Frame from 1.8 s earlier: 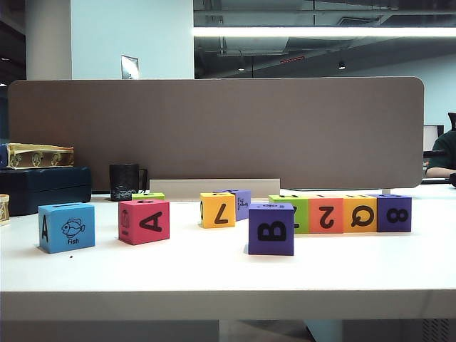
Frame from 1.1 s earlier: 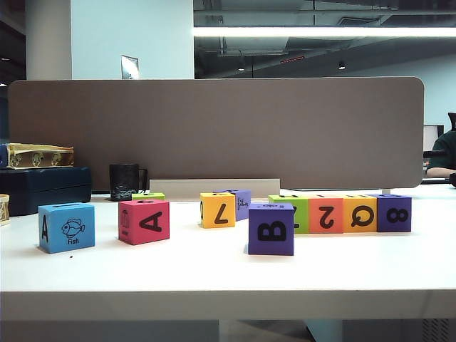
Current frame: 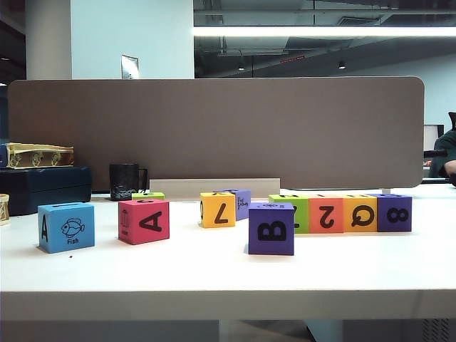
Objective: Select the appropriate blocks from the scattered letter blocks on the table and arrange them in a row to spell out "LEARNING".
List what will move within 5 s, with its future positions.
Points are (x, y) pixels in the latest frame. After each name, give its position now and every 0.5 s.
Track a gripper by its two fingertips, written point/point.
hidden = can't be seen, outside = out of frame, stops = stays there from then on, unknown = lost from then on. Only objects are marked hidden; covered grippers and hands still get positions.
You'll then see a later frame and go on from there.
robot's left gripper: outside outside outside (7, 35)/(9, 35) (76, 49)/(77, 48) (99, 60)/(100, 59) (165, 79)/(167, 78) (183, 94)/(184, 93) (205, 106)/(206, 106) (221, 149)/(222, 149) (219, 161)/(247, 158)
robot's right gripper: outside outside outside outside (355, 20)/(355, 21) (332, 40)/(332, 40) (327, 47)/(327, 47) (324, 54)/(324, 54) (317, 44)/(317, 44) (314, 28)/(314, 28) (317, 27)/(317, 27)

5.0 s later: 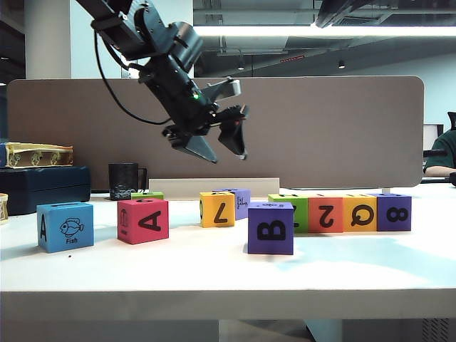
yellow block with 7, A and O: (217, 209) (218, 209) (220, 209) (223, 210) (223, 211) (223, 211) (223, 211) (216, 210) (206, 209) (201, 208) (201, 208)
green block with V: (147, 209) (147, 209) (147, 209) (147, 209) (147, 209) (147, 209) (147, 209) (143, 209) (138, 210) stops
robot's left gripper: (219, 161)/(247, 158) (203, 188)/(236, 186) (202, 198)/(240, 189) (196, 198)/(234, 193) (202, 193)/(242, 191) (198, 197)/(234, 201) (200, 209)/(233, 216) (201, 211)/(225, 219) (171, 206)/(190, 221) (162, 202)/(181, 217) (210, 150)/(242, 153)

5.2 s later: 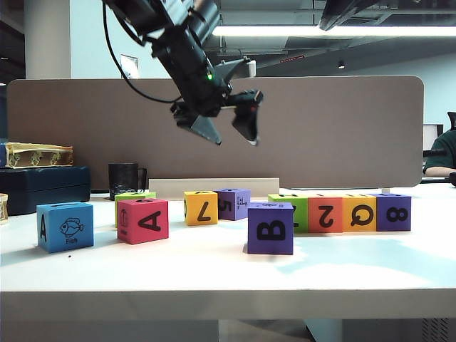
purple block with 5 and R: (232, 204) (232, 204) (232, 204) (232, 204) (233, 191) (238, 160) (234, 181) (246, 191) (247, 206) (248, 211) (249, 215)
robot's left gripper: (221, 144)/(258, 145) (221, 177)/(257, 181) (216, 181)/(251, 183) (216, 195)/(244, 198) (219, 196)/(241, 198) (226, 153)/(249, 151) (219, 179)/(248, 173) (222, 185)/(253, 184) (228, 200)/(262, 197) (223, 197)/(265, 195) (195, 161)/(222, 168)

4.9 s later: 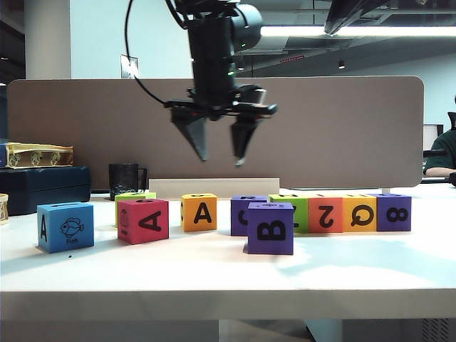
yellow block with 7, A and O: (199, 212) (199, 212) (199, 212) (199, 212) (201, 212) (201, 212) (201, 212) (201, 212) (201, 212) (200, 209) (189, 205)
robot's left gripper: (204, 161)/(237, 167) (184, 169)/(184, 170) (203, 179)/(204, 179) (202, 195)/(203, 195) (184, 195)/(185, 195) (177, 191)/(178, 191) (198, 172)/(199, 172) (193, 184)/(195, 184) (199, 189)/(200, 189) (196, 198)/(197, 198) (176, 200)/(177, 200)

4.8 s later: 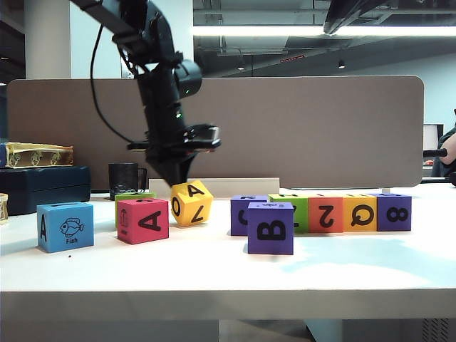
yellow block with 7, A and O: (191, 203) (185, 209) (185, 209) (185, 209) (184, 209) (183, 209) (180, 192) (192, 183) (205, 201) (209, 216) (207, 217)
robot's left gripper: (184, 197)/(185, 197) (171, 191)/(172, 191) (160, 177)/(193, 178) (165, 181)/(197, 182) (162, 202)/(195, 202) (167, 208)/(190, 209) (163, 207)/(182, 208) (184, 184)/(195, 182) (188, 206)/(197, 205) (198, 212)/(208, 212) (187, 192)/(203, 195)

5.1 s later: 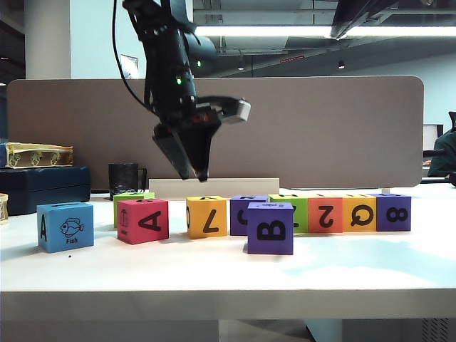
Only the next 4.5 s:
pink-red block with A: (143, 222) (143, 222) (143, 222) (143, 222) (146, 221) (159, 186) (184, 158) (204, 182) (211, 198) (212, 199)
robot's left gripper: (187, 181)/(204, 184) (129, 181)/(163, 177) (129, 194)/(159, 190) (111, 229)/(139, 230) (130, 227)/(146, 229) (136, 197)/(150, 200) (173, 165)/(189, 168) (184, 156)/(210, 161) (160, 148)/(190, 157) (117, 169)/(160, 167)

